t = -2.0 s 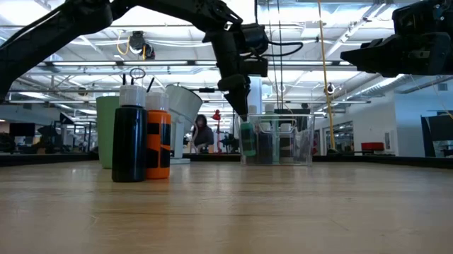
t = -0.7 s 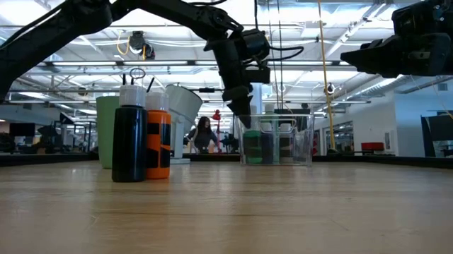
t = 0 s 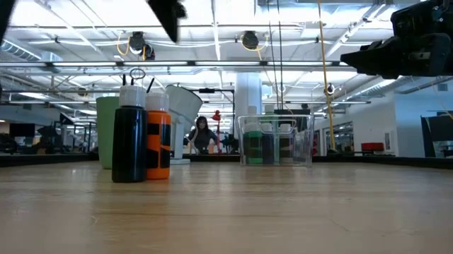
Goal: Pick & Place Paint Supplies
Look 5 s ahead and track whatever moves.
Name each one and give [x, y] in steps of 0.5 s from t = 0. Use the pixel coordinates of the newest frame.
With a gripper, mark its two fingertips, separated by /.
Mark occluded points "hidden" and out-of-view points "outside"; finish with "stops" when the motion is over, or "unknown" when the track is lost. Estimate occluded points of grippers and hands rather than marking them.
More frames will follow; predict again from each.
robot's left gripper: [184, 52]/[181, 50] [152, 24]/[152, 24] [157, 53]/[157, 53] [152, 62]/[152, 62] [150, 64]/[150, 64] [150, 66]/[150, 66] [151, 72]/[151, 72] stops
robot's right gripper: [344, 59]/[344, 59] [345, 62]/[344, 62] [345, 63]/[344, 63] [346, 60]/[346, 60] [326, 50]/[326, 50] [247, 50]/[246, 51] [165, 45]/[161, 49] [177, 72]/[165, 77] [168, 90]/[160, 93] [166, 103]/[160, 106] [165, 99]/[159, 104]

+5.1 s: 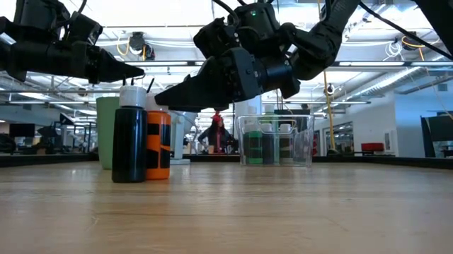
orange paint bottle: [157, 136] [157, 136] [157, 136] [169, 116] [232, 39] [287, 60] [288, 108] [284, 132] [285, 142] stops
robot's right gripper: [165, 100]/[160, 104] [166, 100]/[160, 104] [165, 100]/[161, 103] [168, 92]/[165, 95] outside [288, 31]/[288, 33] [287, 82]/[289, 82] [281, 105]/[284, 105] [282, 116]/[285, 115] [279, 107]/[283, 107] [290, 37]/[291, 41]

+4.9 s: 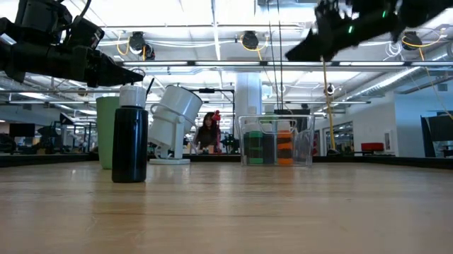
robot's left gripper: [151, 81]/[151, 81] [151, 84]/[150, 84] [151, 84]/[151, 84] [151, 75]/[151, 75] outside [230, 12]/[230, 11] [213, 43]/[211, 39] [184, 76]/[170, 65] [164, 111]/[141, 107] [156, 118]/[133, 118] [154, 119]/[142, 118]
robot's right gripper: [284, 52]/[287, 54] outside [354, 31]/[354, 31] [345, 48]/[345, 48] [345, 46]/[345, 47] [345, 50]/[345, 50] [344, 52]/[344, 52] stops

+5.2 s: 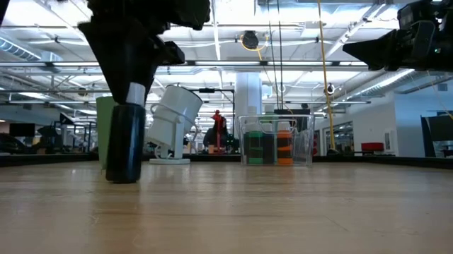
black paint bottle: [127, 133] [155, 54] [154, 14] [199, 13] [251, 63] [258, 114] [256, 132] [255, 139] [254, 143] stops
robot's left gripper: [147, 118]/[137, 116] [173, 36]/[165, 30] [139, 14]/[133, 7] [188, 1]/outside [250, 50]/[253, 47] [265, 98]/[268, 97] [253, 111]/[256, 111] [258, 123]/[259, 124] [260, 124]/[264, 126] [261, 120]/[266, 122] [197, 54]/[197, 54]

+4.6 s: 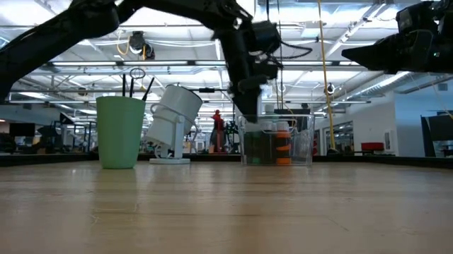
robot's left gripper: [257, 118]/[262, 119] [185, 40]/[185, 39] [150, 53]/[150, 53] [122, 68]/[122, 68] [115, 70]/[115, 70] [119, 77]/[119, 77] [122, 80]/[122, 80] stops
robot's right gripper: [344, 60]/[344, 60] [344, 64]/[344, 64] [344, 64]/[344, 64] [343, 63]/[343, 63] [344, 75]/[344, 75] [342, 73]/[342, 73] [343, 80]/[343, 80] stops

